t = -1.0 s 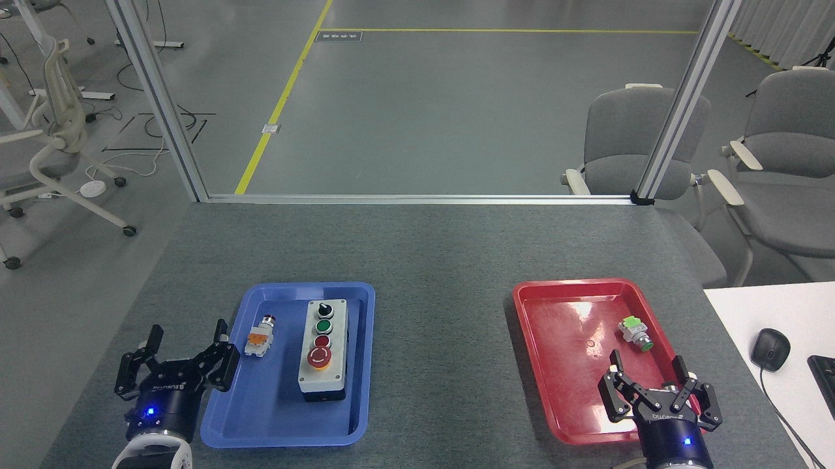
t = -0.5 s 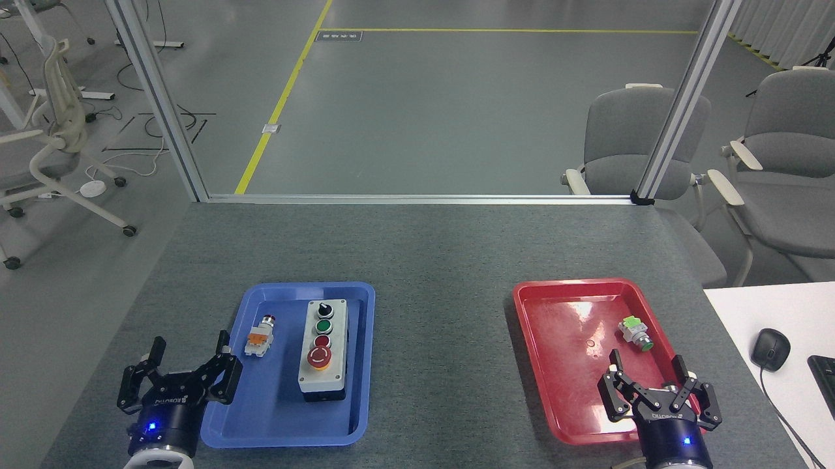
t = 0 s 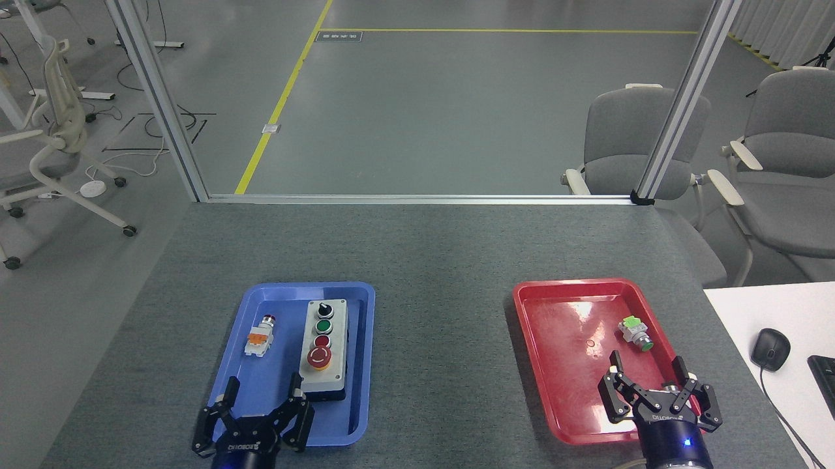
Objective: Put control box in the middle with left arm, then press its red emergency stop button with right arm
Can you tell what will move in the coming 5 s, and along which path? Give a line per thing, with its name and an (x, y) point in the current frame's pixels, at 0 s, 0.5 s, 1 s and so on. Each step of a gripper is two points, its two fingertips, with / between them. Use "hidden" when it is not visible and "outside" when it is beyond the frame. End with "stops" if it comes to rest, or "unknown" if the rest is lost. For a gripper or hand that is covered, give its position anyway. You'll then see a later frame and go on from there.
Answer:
grey control box with buttons: (324, 349) (324, 349) (324, 349) (324, 349) (324, 348) (324, 340) (331, 315) (416, 330) (454, 351) (467, 362) (468, 363)
robot's left gripper: (235, 378)/(291, 372) (282, 379)/(335, 372) (289, 367)/(340, 361) (293, 368)/(343, 362) (308, 361)/(335, 358) (321, 351)/(321, 351) (330, 325)/(330, 325) (425, 343)/(425, 343) (457, 367)/(457, 367) (460, 373)/(465, 375) (446, 370)/(478, 385)
robot's right gripper: (671, 356)/(614, 352) (665, 356)/(609, 355) (663, 354)/(607, 354) (661, 352)/(605, 351) (661, 351)/(606, 350) (661, 351)/(605, 350) (662, 351)/(606, 350) (662, 351)/(606, 350) (661, 352)/(605, 351) (658, 352)/(603, 351) (643, 351)/(589, 353)

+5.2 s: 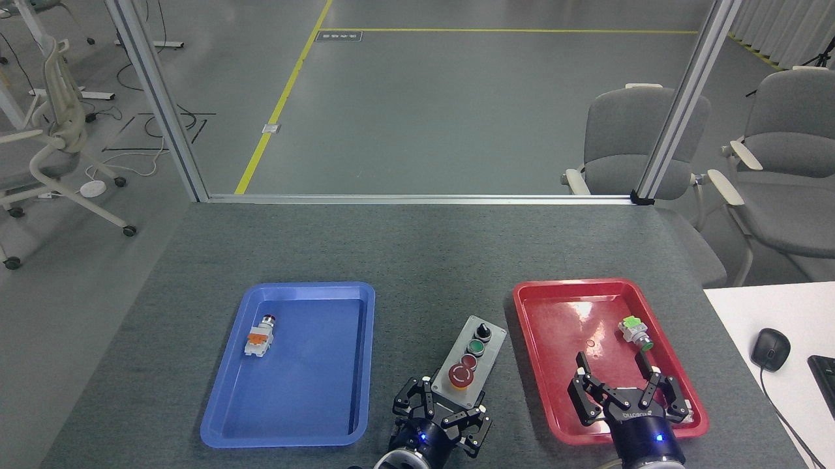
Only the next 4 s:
grey control box with buttons: (468, 363) (465, 367) (463, 369) (454, 374) stops
robot's left gripper: (441, 369)/(481, 388) (436, 368)/(482, 389) (423, 376)/(470, 399) (337, 384)/(382, 404) (189, 331)/(240, 334) (134, 318)/(187, 310) (130, 326)/(183, 309) (144, 323)/(197, 306) (152, 320)/(206, 305)
robot's right gripper: (635, 351)/(581, 353) (629, 350)/(575, 352) (608, 347)/(562, 351) (551, 344)/(551, 344) (494, 346)/(494, 346) (442, 352)/(442, 352) (431, 371)/(431, 371) (465, 339)/(430, 351) (604, 348)/(550, 356)

